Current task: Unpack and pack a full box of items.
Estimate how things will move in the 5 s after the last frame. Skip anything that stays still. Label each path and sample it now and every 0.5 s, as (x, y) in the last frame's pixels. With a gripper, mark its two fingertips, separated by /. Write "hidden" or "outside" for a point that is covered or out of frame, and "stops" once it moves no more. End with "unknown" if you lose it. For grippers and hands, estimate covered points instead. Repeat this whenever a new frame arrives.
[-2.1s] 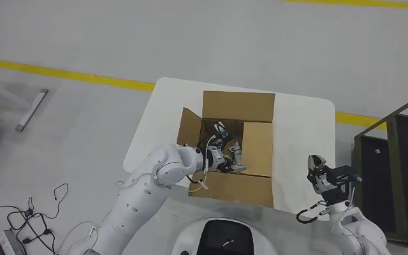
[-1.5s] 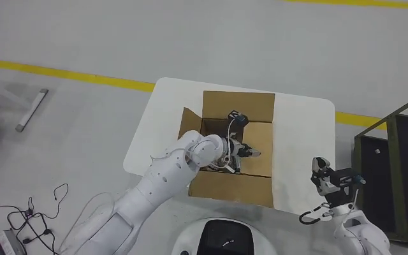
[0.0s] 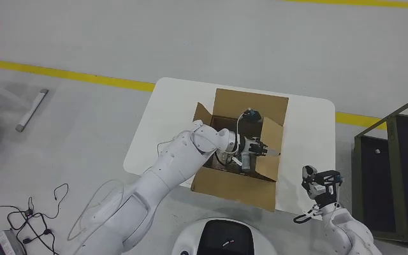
left gripper: (280, 154)/(276, 154) (300, 166)/(295, 166) (311, 172)/(306, 171) (309, 163)/(305, 162) (310, 159)/(306, 159) (311, 159)/(307, 159) (311, 160)/(307, 160) (303, 156)/(300, 157) (288, 149)/(284, 150) (274, 142)/(271, 144) (273, 141)/(270, 143)
right gripper: (304, 167)/(309, 166) (309, 169)/(314, 168) (316, 172)/(325, 170) (298, 177)/(313, 172) (286, 179)/(301, 172) (278, 181)/(293, 173) (280, 179)/(291, 175) (287, 173)/(289, 178) (289, 171)/(288, 177) (291, 169)/(288, 176) (296, 168)/(298, 173)

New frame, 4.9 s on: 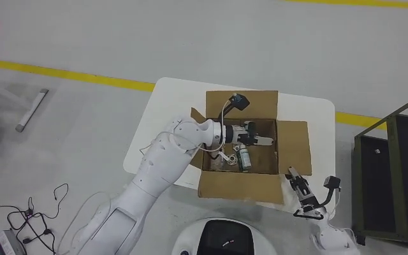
brown cardboard box: (240, 145) (240, 145) (243, 144) (246, 142) (248, 141) (251, 139) (254, 138) stops
clear plastic bottle with blue label: (218, 153) (218, 153) (220, 151) (223, 150) (225, 148) (227, 146) (230, 145) stops
small white spray bottle: (245, 156) (245, 156) (247, 154) (250, 152) (253, 151) (255, 149) (258, 147) stops
round metal flange: (232, 159) (232, 159) (234, 158) (237, 156) (239, 154) (241, 153) (244, 151) stops
green-handled wrench: (239, 159) (239, 159) (242, 157) (244, 155) (247, 153) (249, 152) (251, 150) stops
left gripper: (273, 141)/(270, 143) (273, 141)/(270, 143) (266, 141)/(266, 142) (258, 141)/(261, 142) (250, 141)/(257, 141) (242, 141)/(253, 140) (234, 141)/(249, 140) (229, 142)/(247, 141) (227, 144)/(245, 143) (226, 145)/(243, 146) (226, 144)/(242, 146)
right gripper: (290, 167)/(288, 174) (322, 170)/(340, 170) (322, 167)/(338, 167) (322, 164)/(335, 164) (322, 161)/(333, 161) (322, 158)/(331, 158) (322, 155)/(329, 155) stops

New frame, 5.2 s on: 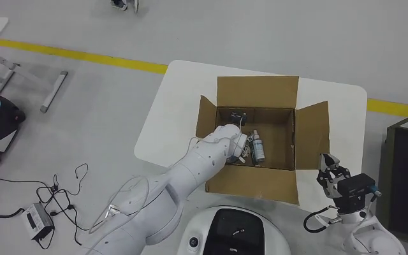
brown cardboard box: (254, 137) (254, 137) (254, 135) (254, 135) (254, 135) (254, 135) (254, 134) (265, 135) (279, 137) (283, 138) (279, 138)
clear plastic bottle with blue label: (232, 143) (237, 140) (240, 135) (240, 129) (231, 125) (201, 118) (173, 126) (177, 136) (189, 145) (192, 149) (192, 147)
small white spray bottle: (258, 146) (259, 145) (259, 144) (259, 143) (259, 143) (259, 143) (259, 143) (269, 144) (281, 146) stops
round metal flange: (245, 150) (245, 149) (246, 145) (245, 143) (245, 143) (245, 143) (245, 143) (254, 145) (265, 147) stops
green-handled wrench: (252, 149) (253, 149) (253, 148) (253, 147) (253, 147) (253, 147) (253, 147) (263, 148) (274, 150) stops
left gripper: (226, 143)/(241, 145) (230, 139)/(243, 142) (234, 133)/(247, 136) (233, 127)/(247, 130) (225, 121)/(237, 125) (197, 114)/(210, 116) (169, 121)/(182, 121) (173, 130)/(186, 131) (185, 139)/(197, 140) (188, 143)/(200, 144) (188, 142)/(199, 144)
right gripper: (322, 154)/(328, 154) (322, 153)/(328, 154) (322, 155)/(338, 152) (319, 159)/(349, 152) (311, 164)/(340, 157) (299, 162)/(328, 158) (306, 156)/(314, 160) (322, 156)/(324, 161) (340, 158)/(341, 163) (344, 159)/(345, 164) (340, 160)/(341, 165)

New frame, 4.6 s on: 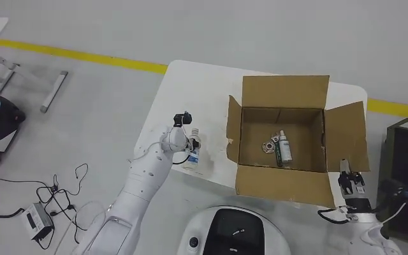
brown cardboard box: (283, 138) (279, 138) (277, 138) (277, 138) (274, 137) (267, 135) (267, 135) (267, 135) (267, 135) (266, 135) (263, 135)
clear plastic bottle with blue label: (193, 149) (192, 146) (191, 147) (189, 146) (184, 145) (184, 145) hidden hidden hidden hidden hidden
small white spray bottle: (285, 147) (281, 146) (279, 146) (279, 146) (277, 145) (270, 144) (270, 144) (270, 144) (270, 144) (269, 144) (266, 144)
round metal flange: (268, 147) (266, 147) (264, 146) (264, 146) (262, 145) (256, 144) (256, 144) (256, 144) (256, 144) (254, 144) (252, 143)
green-handled wrench: (278, 151) (274, 150) (273, 150) (273, 150) (270, 150) (264, 148) (264, 148) (264, 148) (264, 148) (263, 148) (260, 147)
left gripper: (188, 143)/(200, 145) (187, 142)/(199, 144) (187, 143)/(198, 145) (180, 140)/(204, 143) (175, 126)/(200, 127) (201, 112)/(218, 110) (227, 119)/(240, 118) (254, 127)/(263, 126) (280, 134)/(285, 134) (280, 134)/(285, 134) (281, 137)/(287, 138)
right gripper: (344, 159)/(346, 164) (339, 161)/(340, 165) (335, 161)/(337, 166) (335, 161)/(337, 166) (332, 161)/(334, 165) (324, 159)/(326, 163) (326, 160)/(330, 163) (327, 161)/(334, 162) (328, 163)/(338, 162) (307, 163)/(312, 162) (320, 165)/(325, 164)

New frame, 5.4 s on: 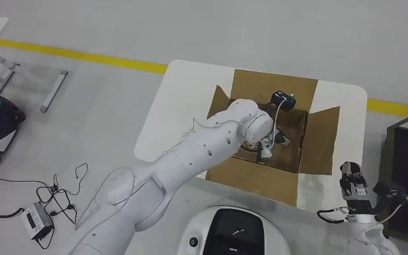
green-handled wrench: (260, 147) (260, 147) (260, 147) (260, 147) (261, 148) (262, 149) (263, 150) (263, 151) (264, 152) stops
left gripper: (284, 142)/(289, 143) (283, 145)/(290, 145) (281, 148)/(290, 148) (280, 150)/(290, 150) stops
right gripper: (345, 163)/(351, 163) (348, 162)/(354, 162) (350, 162)/(356, 162) (352, 161)/(358, 162) (348, 162)/(355, 162) (345, 163)/(353, 163) (341, 164)/(351, 163) (338, 165)/(348, 163) (334, 165)/(346, 164) (331, 166)/(343, 164) (327, 167)/(341, 164)

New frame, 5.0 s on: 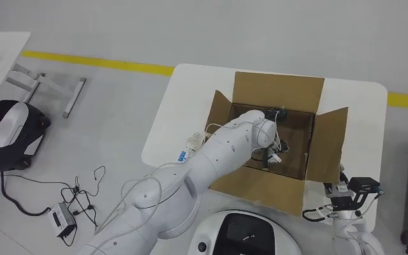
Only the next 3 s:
left gripper: (278, 150)/(289, 150) (278, 150)/(289, 150) (269, 150)/(288, 151) (264, 148)/(282, 149) (264, 148)/(278, 149) stops

